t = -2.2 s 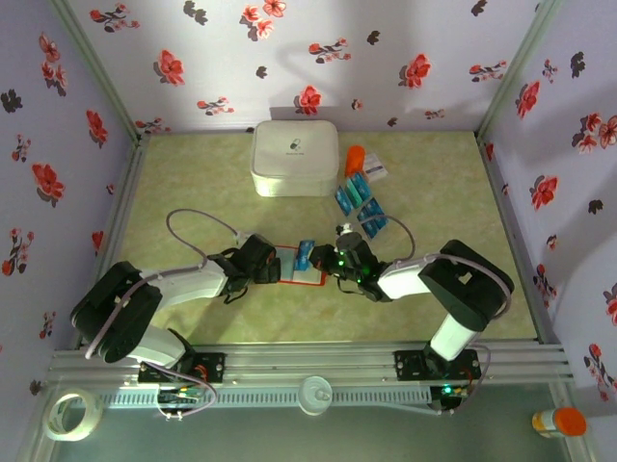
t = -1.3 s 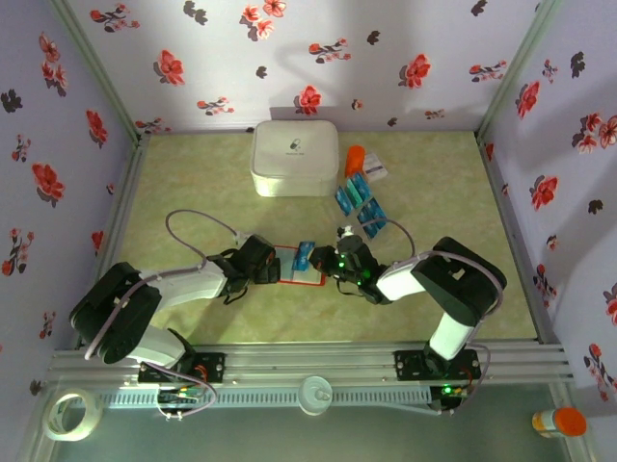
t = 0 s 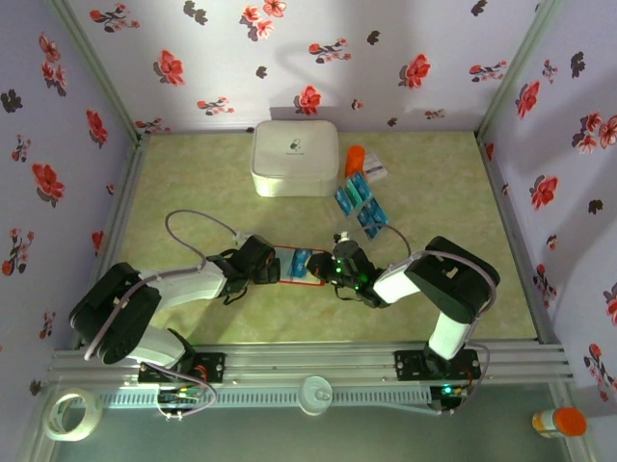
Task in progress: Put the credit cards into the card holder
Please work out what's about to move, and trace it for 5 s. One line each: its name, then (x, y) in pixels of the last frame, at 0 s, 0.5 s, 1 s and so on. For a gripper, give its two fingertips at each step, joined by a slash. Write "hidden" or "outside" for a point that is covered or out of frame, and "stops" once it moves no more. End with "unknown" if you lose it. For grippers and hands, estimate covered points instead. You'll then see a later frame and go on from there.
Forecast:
blue credit card: (301, 264) (302, 266) (297, 265) (293, 265) (288, 265) (284, 264) (282, 264) stops
robot's right gripper: (308, 262)/(308, 263) (308, 265)/(309, 265) (306, 265)/(306, 266) (296, 263)/(299, 264) (299, 260)/(304, 261) (296, 262)/(298, 263) (290, 261)/(291, 261) (290, 258)/(292, 259) (292, 264)/(294, 264) (288, 263)/(289, 263) (293, 254)/(295, 255)

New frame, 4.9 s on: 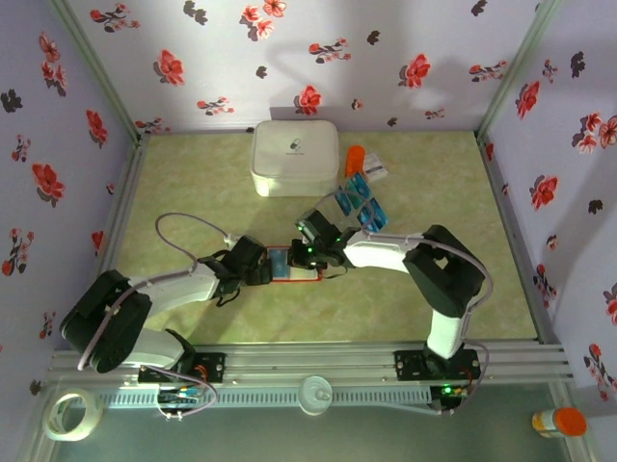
robot's left gripper: (230, 270)/(264, 268) (229, 265)/(263, 262) (239, 255)/(272, 251) (248, 259)/(280, 256) (251, 262)/(283, 260) (252, 264)/(285, 262) (255, 264)/(288, 263) stops
robot's right gripper: (291, 260)/(293, 260) (305, 245)/(307, 245) (311, 245)/(313, 245) (310, 246)/(312, 247) (308, 249)/(311, 249) (310, 254)/(312, 254) (303, 252)/(305, 252) (307, 254)/(308, 254) (311, 252)/(312, 253) (314, 249)/(315, 249) (308, 252)/(309, 252)

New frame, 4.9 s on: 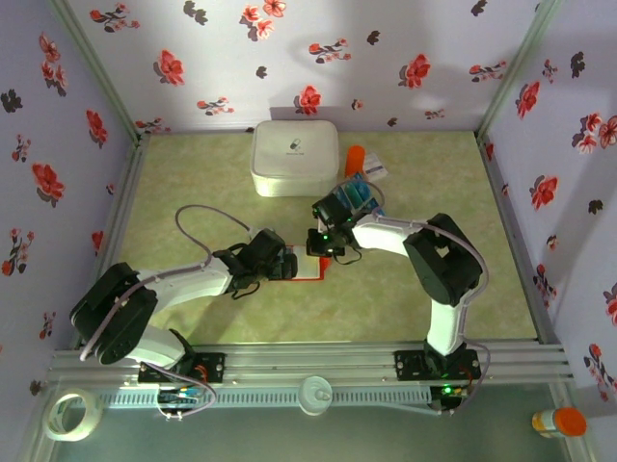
robot's left gripper: (258, 265)/(290, 264) (260, 265)/(292, 265) (262, 265)/(294, 264) (263, 265)/(295, 265) (263, 266)/(295, 266) (266, 269)/(296, 269) (266, 269)/(291, 269) (266, 269)/(291, 269) (264, 269)/(293, 269) (247, 259)/(280, 257) (236, 264)/(269, 261)
robot's right gripper: (310, 252)/(311, 252) (304, 251)/(306, 251) (310, 252)/(311, 252) (305, 253)/(305, 253) (302, 254)/(303, 254) (300, 253)/(301, 253) (296, 252)/(303, 253) (298, 251)/(311, 253) (291, 249)/(303, 252) (276, 247)/(289, 250) (265, 254)/(279, 257)

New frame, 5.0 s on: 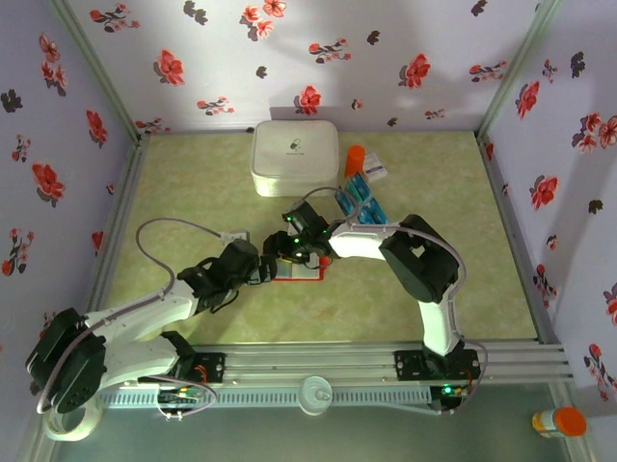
robot's right gripper: (266, 254)/(279, 257) (271, 247)/(283, 250) (281, 252)/(285, 254) (281, 254)/(284, 255) (280, 254)/(284, 255) (290, 235)/(298, 238) (331, 213)/(341, 214) (354, 214)/(365, 212) (365, 216)/(376, 213) (368, 222)/(374, 221) (366, 221)/(367, 221)

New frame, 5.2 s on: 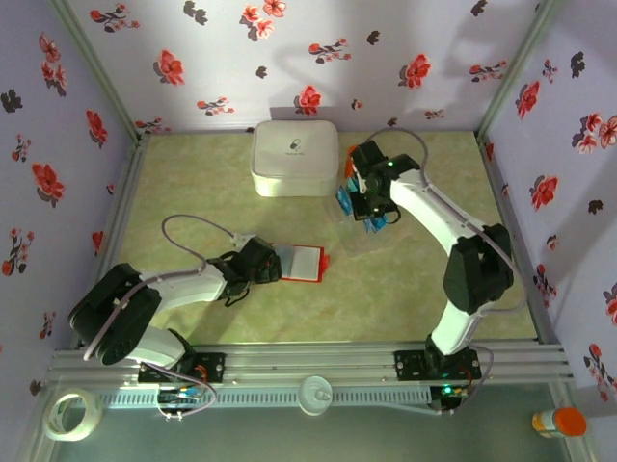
blue credit card: (366, 218) (336, 230) (306, 242) (287, 250) (285, 254) (284, 257) (285, 258) (287, 257) (290, 255) (303, 257) (304, 253)
robot's left gripper: (240, 269)/(272, 265) (238, 270)/(270, 266) (232, 275)/(265, 271) (229, 265)/(263, 261) (227, 259)/(261, 256) (231, 259)/(264, 257) (238, 257)/(271, 255) (238, 263)/(270, 262) stops
robot's right gripper: (366, 214)/(367, 214) (320, 223)/(321, 223) (294, 242)/(294, 243) (292, 250)/(292, 250) (290, 254)/(290, 254) (290, 257)/(291, 257) (291, 259)/(292, 259) (291, 259)/(291, 259) (292, 255)/(292, 255) (310, 257)/(310, 257) (307, 252)/(308, 252)

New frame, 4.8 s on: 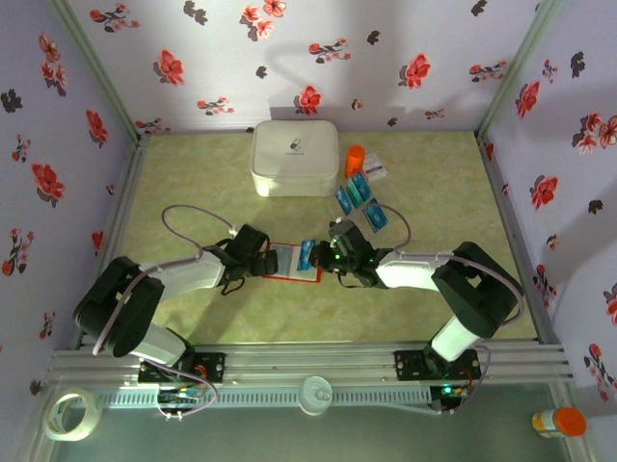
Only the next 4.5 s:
blue credit card: (307, 255) (301, 249) (298, 254) (297, 256) (297, 259) (297, 261) (296, 262) (294, 263) (287, 264) (288, 268)
robot's right gripper: (311, 256)/(311, 256) (304, 251)/(304, 251) (302, 256)/(302, 256) (300, 258)/(300, 258) (301, 261)/(301, 261) (301, 263)/(301, 263) (300, 265)/(300, 265) (299, 265)/(299, 265) (291, 264)/(294, 266) (299, 261)/(305, 262)

